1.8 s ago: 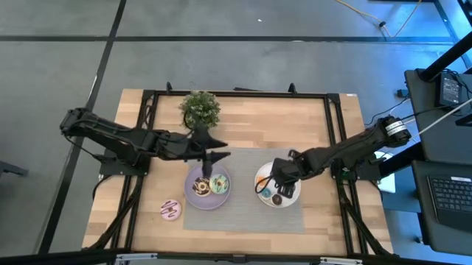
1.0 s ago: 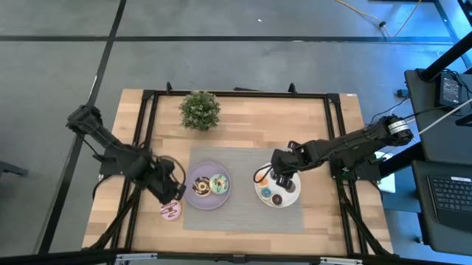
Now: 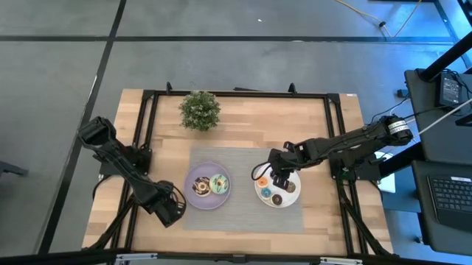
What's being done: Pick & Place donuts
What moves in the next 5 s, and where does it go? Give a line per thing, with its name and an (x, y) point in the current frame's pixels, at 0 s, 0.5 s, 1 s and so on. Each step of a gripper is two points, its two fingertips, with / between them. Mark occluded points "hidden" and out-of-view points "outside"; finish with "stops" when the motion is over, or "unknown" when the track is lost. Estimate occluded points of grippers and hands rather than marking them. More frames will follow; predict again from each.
pink frosted donut: hidden hidden hidden hidden (201, 182) (202, 185) (203, 185) (202, 182) (203, 177) (202, 170) (203, 167)
robot's left gripper: (162, 208)/(168, 210) (164, 209)/(168, 210) (166, 205)/(167, 205) (185, 179)/(186, 179) (199, 172)/(200, 173) (198, 176)/(199, 177) (196, 177)/(200, 180) (194, 173)/(199, 177) (206, 156)/(209, 161) (195, 136)/(196, 142) (179, 130)/(179, 135)
robot's right gripper: (275, 171)/(276, 166) (274, 171)/(276, 166) (275, 171)/(276, 166) (274, 171)/(276, 166) (274, 171)/(276, 166) (274, 171)/(276, 166) (274, 171)/(276, 166) (274, 171)/(276, 166) (276, 165)/(278, 159) (291, 156)/(291, 151) (299, 156)/(298, 151)

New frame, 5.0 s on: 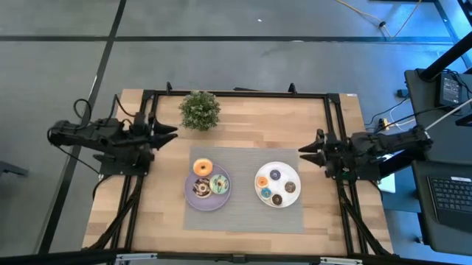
robot's left gripper: (179, 130)/(179, 135) (184, 143)/(187, 146) (191, 156)/(194, 159) (202, 161)/(204, 165) (206, 166)/(207, 170) (208, 168)/(209, 172) (202, 168)/(204, 172) (202, 170)/(204, 174) (203, 167)/(204, 169) (201, 162)/(202, 163) (200, 161)/(203, 165)

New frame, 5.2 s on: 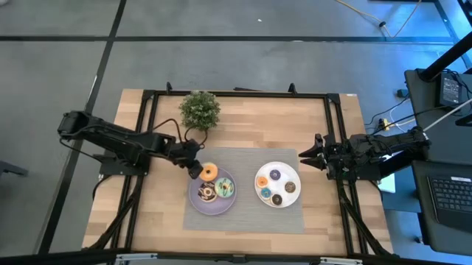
pink frosted donut: (208, 172) (209, 173) (210, 176) (209, 183) (207, 189) (207, 194) (208, 196) (208, 198) (208, 202) stops
robot's left gripper: (198, 165)/(201, 169) (199, 170)/(203, 174) (204, 171)/(205, 171) (206, 171)/(206, 172) (203, 182)/(203, 182) (201, 192)/(200, 193) (202, 191)/(202, 195) (198, 197)/(197, 204) (196, 202)/(194, 208) (204, 176)/(205, 183) (201, 157)/(202, 163)
robot's right gripper: (300, 161)/(299, 157) (300, 161)/(299, 157) (300, 161)/(299, 157) (300, 161)/(299, 157) (300, 161)/(299, 157) (300, 161)/(299, 157) (300, 161)/(299, 157) (300, 161)/(299, 157) (300, 162)/(299, 157) (300, 162)/(299, 157) (305, 170)/(302, 165)

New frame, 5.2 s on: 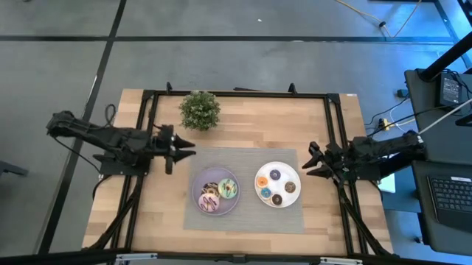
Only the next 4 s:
robot's left gripper: (196, 148)/(197, 153) (185, 141)/(185, 147) (180, 143)/(179, 149) (184, 147)/(183, 152) stops
robot's right gripper: (306, 173)/(303, 168) (306, 172)/(303, 167) (305, 168)/(302, 163) (304, 167)/(301, 162) (301, 164)/(299, 159) stops

